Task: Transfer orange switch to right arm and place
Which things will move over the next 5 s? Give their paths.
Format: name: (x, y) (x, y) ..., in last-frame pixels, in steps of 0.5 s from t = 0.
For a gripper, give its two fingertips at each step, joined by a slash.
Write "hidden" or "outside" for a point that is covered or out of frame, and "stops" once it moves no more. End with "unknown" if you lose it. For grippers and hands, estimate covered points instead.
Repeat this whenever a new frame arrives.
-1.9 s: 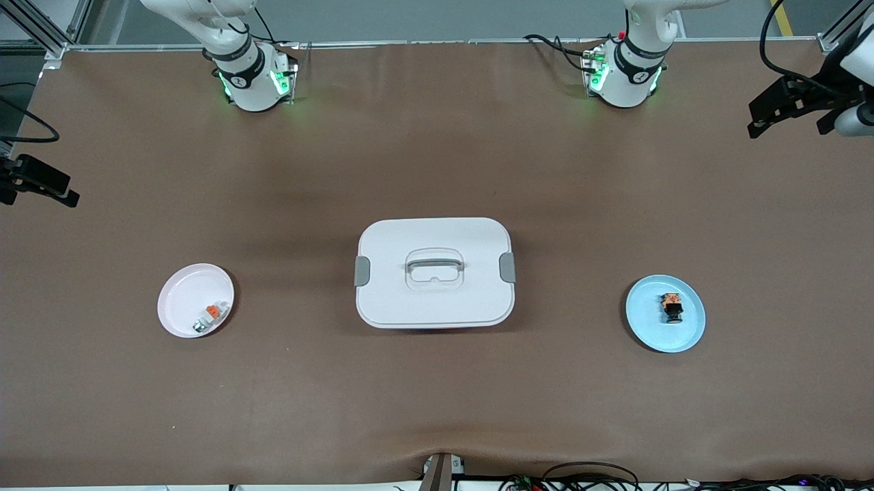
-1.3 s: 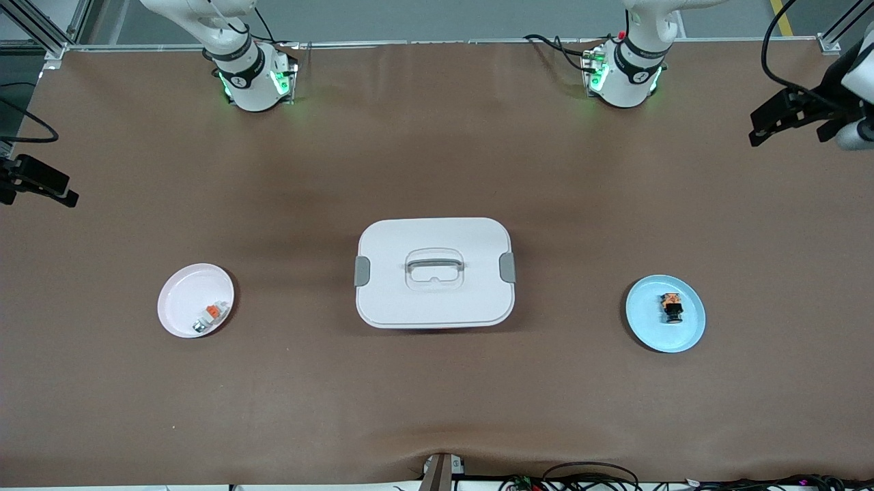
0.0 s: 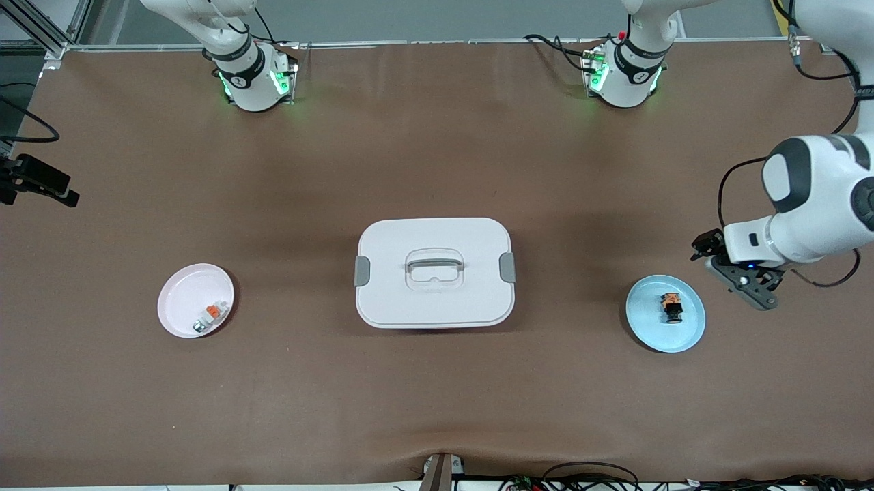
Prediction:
orange and black switch: (672, 307) (672, 307) (672, 307) (672, 307) (672, 307) (672, 307) (672, 307) (670, 308) (661, 303) (628, 292) (574, 271)
robot's left gripper: (696, 258)/(732, 286) (680, 282)/(701, 317) (672, 283)/(684, 318) (672, 288)/(680, 324) (672, 290)/(679, 326) (669, 291)/(677, 327) (669, 297)/(675, 323) (673, 303)/(679, 331) (658, 291)/(670, 321) (619, 282)/(639, 311) (559, 265)/(587, 286)

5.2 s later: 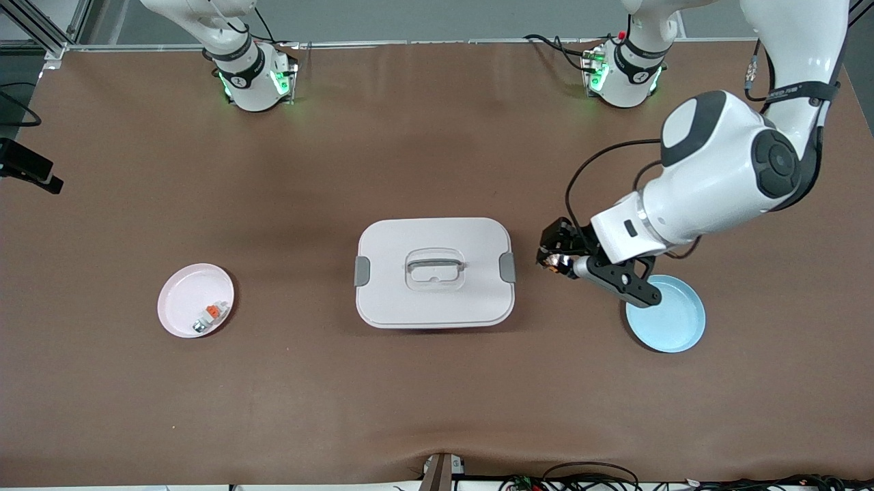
orange and black switch: (550, 261) (509, 243) (467, 225) (443, 222) (431, 232) (423, 235) (408, 228) (395, 219) (386, 210) (384, 201) (382, 195)
robot's left gripper: (539, 256)/(570, 273) (488, 235)/(521, 239) (452, 219)/(485, 218) (432, 219)/(465, 217) (418, 234)/(451, 231) (418, 240)/(450, 236) (406, 234)/(438, 227) (390, 222)/(415, 203) (383, 213)/(402, 188) (381, 204)/(401, 179) (378, 197)/(401, 174)
robot's right gripper: outside/(58, 188) (7, 185)/(66, 188) (57, 189)/(104, 186) (121, 213)/(153, 212) (192, 208)/(217, 211) (259, 202)/(278, 206) (315, 195)/(330, 194) (344, 196)/(357, 193) (364, 196)/(377, 193) (372, 196)/(386, 194) (379, 199)/(395, 198)

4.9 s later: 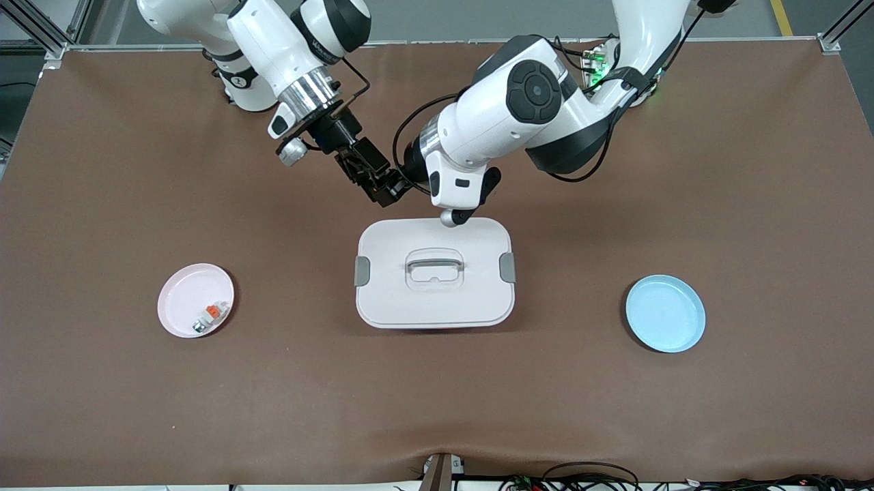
orange and black switch: (382, 195) (382, 195) (382, 195) (382, 195) (382, 195) (383, 195) (384, 194) (351, 188) (287, 192) (236, 216) (192, 238)
robot's left gripper: (378, 197)/(400, 174) (380, 196)/(402, 174) (381, 196)/(403, 172) (380, 196)/(402, 172) (381, 195)/(403, 171) (379, 196)/(407, 166) (399, 200)/(428, 165) (495, 208)/(531, 177) (647, 227)/(688, 202) (737, 238)/(789, 218) (749, 233)/(809, 225)
robot's right gripper: (379, 199)/(394, 198) (385, 195)/(402, 193) (388, 188)/(405, 185) (392, 193)/(404, 191) (397, 193)/(404, 191) (397, 194)/(404, 193) (394, 195)/(402, 195) (356, 189)/(368, 188) (288, 193)/(304, 190) (223, 215)/(240, 206) (187, 246)/(199, 232)

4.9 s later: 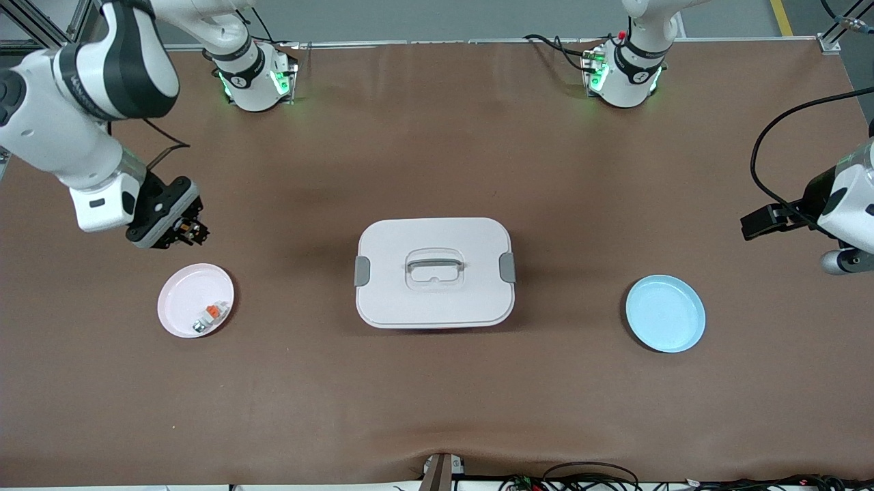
orange and black switch: (193, 236) (189, 253) (185, 269) (183, 284) (190, 284) (187, 286) (190, 290) (193, 291) stops
robot's left gripper: (748, 234)/(807, 224) (767, 226)/(830, 219) (742, 212)/(804, 206) (728, 180)/(786, 173) (722, 169)/(780, 167) (708, 167)/(766, 167) (706, 170)/(763, 170) (710, 171)/(768, 170) stops
robot's right gripper: (191, 241)/(203, 228) (168, 267)/(176, 252) (162, 282)/(168, 268) (180, 294)/(186, 281) (187, 294)/(191, 281) (181, 296)/(186, 283) (188, 299)/(193, 286) (189, 300)/(195, 288) (192, 302)/(198, 290) (189, 308)/(199, 286) (188, 309)/(202, 276)

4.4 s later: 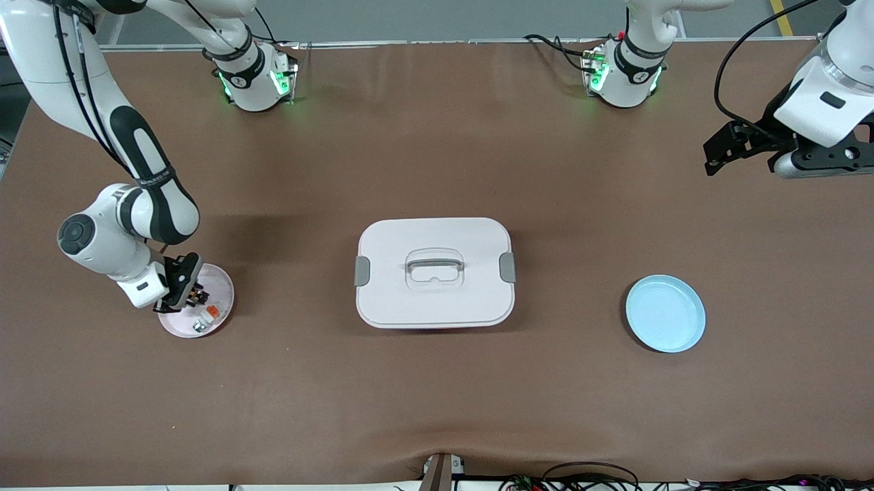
robot's left gripper: (709, 171)/(767, 168) (712, 170)/(770, 167) (711, 168)/(769, 165) (720, 163)/(780, 160) (718, 158)/(778, 154) (720, 155)/(779, 151) (725, 156)/(783, 151) stops
robot's right gripper: (191, 304)/(198, 288) (187, 311)/(201, 278) (185, 310)/(198, 277) (176, 313)/(189, 278) (154, 307)/(174, 272) (135, 299)/(164, 269) (108, 287)/(144, 266) (71, 250)/(115, 246) (53, 236)/(100, 235) (48, 214)/(100, 210) (38, 214)/(89, 211)

